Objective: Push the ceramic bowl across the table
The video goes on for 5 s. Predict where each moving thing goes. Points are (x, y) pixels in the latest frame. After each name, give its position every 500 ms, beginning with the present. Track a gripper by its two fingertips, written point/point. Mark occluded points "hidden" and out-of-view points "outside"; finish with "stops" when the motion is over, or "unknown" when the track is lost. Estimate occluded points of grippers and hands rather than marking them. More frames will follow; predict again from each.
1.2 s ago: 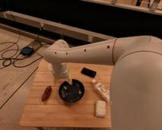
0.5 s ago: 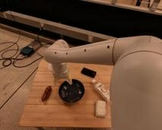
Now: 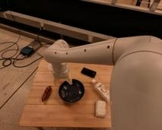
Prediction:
black ceramic bowl: (72, 91) (72, 91) (72, 91) (72, 91) (72, 91) (72, 91) (72, 91) (71, 91) (71, 88) (74, 85) (75, 83)
robot's right gripper: (56, 86)/(72, 84) (56, 86)/(72, 84) (56, 86)/(72, 84) (56, 86)/(71, 84) (55, 85)/(70, 84) (59, 87)/(73, 87) (63, 87)/(77, 88) (65, 85)/(78, 86) (66, 83)/(79, 84) (69, 79)/(81, 80) (71, 76)/(83, 77)

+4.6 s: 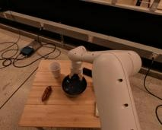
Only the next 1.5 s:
black ceramic bowl: (74, 85) (76, 82) (77, 80) (78, 78)
robot's right gripper: (69, 79)/(82, 80) (72, 75)/(84, 76) (73, 72)/(85, 72) (74, 70)/(85, 71)

